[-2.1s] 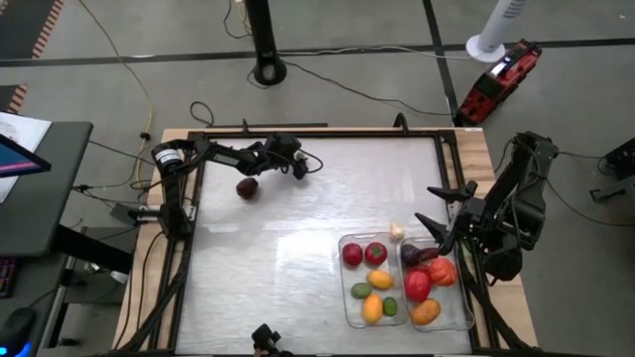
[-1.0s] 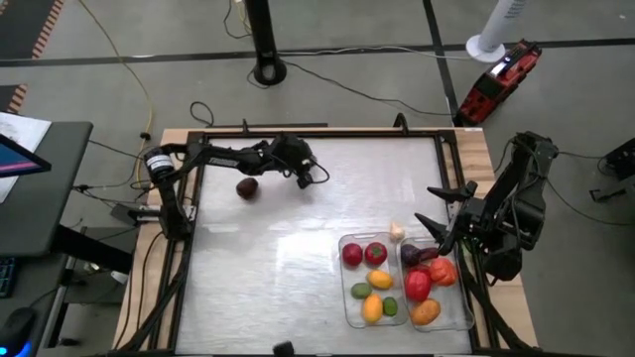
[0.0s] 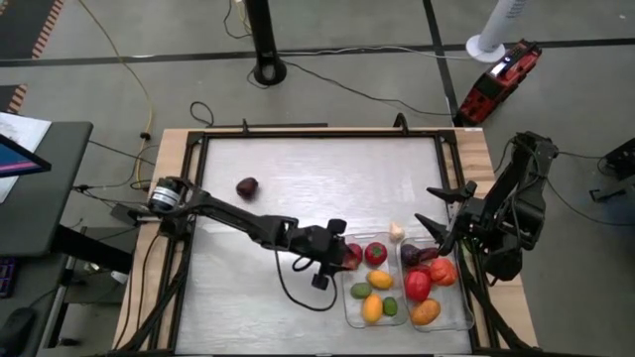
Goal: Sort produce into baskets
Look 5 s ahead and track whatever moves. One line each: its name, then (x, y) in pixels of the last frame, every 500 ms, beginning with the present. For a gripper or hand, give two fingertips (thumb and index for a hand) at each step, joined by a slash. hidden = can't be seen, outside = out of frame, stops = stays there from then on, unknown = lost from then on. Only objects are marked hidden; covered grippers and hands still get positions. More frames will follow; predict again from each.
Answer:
dark purple fruit: (247, 187) (247, 187) (247, 187) hidden hidden (265, 190) (298, 208) (347, 230) (359, 253) (357, 276) (358, 276)
robot's left gripper: (356, 254)/(353, 266) (334, 229)/(332, 247) (269, 196)/(275, 212) (248, 173)/(261, 190) (242, 177)/(255, 192) (253, 185)/(261, 195) (294, 206)/(297, 220) (351, 222)/(351, 241) (362, 240)/(359, 261) (349, 227)/(346, 251) (312, 210)/(314, 234)

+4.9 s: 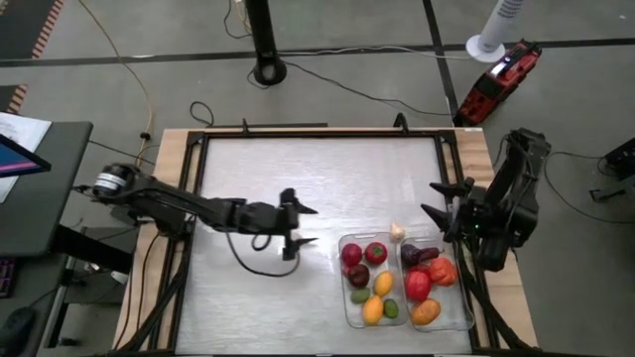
white garlic bulb: (397, 232) (397, 232) (397, 232) (397, 232) (397, 232) (398, 233) (398, 230) (396, 213) hidden hidden (431, 252)
robot's left gripper: (319, 214)/(320, 238) (299, 207)/(301, 230) (300, 200)/(304, 223) (299, 202)/(301, 225) (298, 202)/(300, 225) (298, 202)/(300, 225) (297, 201)/(300, 224) (297, 201)/(299, 223) (296, 203)/(298, 226) (297, 211)/(298, 234) (273, 197)/(275, 220)
robot's right gripper: (422, 208)/(430, 186) (416, 206)/(424, 192) (402, 220)/(420, 213) (390, 228)/(411, 224) (392, 236)/(412, 228) (394, 240)/(409, 234) (397, 235)/(404, 231) (402, 219)/(411, 214) (426, 247)/(436, 240) (432, 263)/(448, 251) (393, 229)/(399, 216)

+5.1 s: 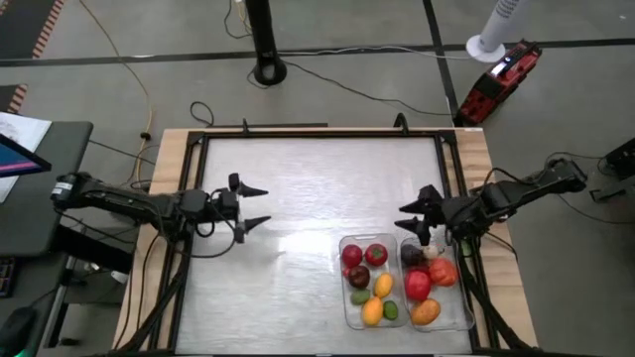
robot's left gripper: (269, 194)/(272, 217) (261, 191)/(266, 211) (256, 192)/(261, 212) (253, 196)/(257, 217) (249, 197)/(250, 218) stops
robot's right gripper: (394, 225)/(399, 212) (409, 205)/(411, 188) (409, 202)/(411, 184) (403, 215)/(404, 197) (404, 210)/(406, 193) (401, 213)/(401, 198) stops

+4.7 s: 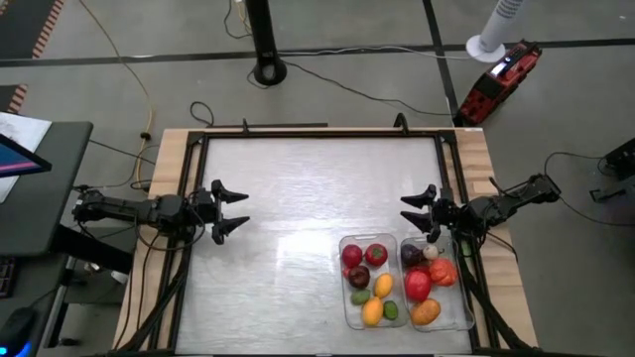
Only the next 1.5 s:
human hand: outside (1, 347)/(13, 337) (4, 322)/(19, 321) (8, 315)/(24, 317)

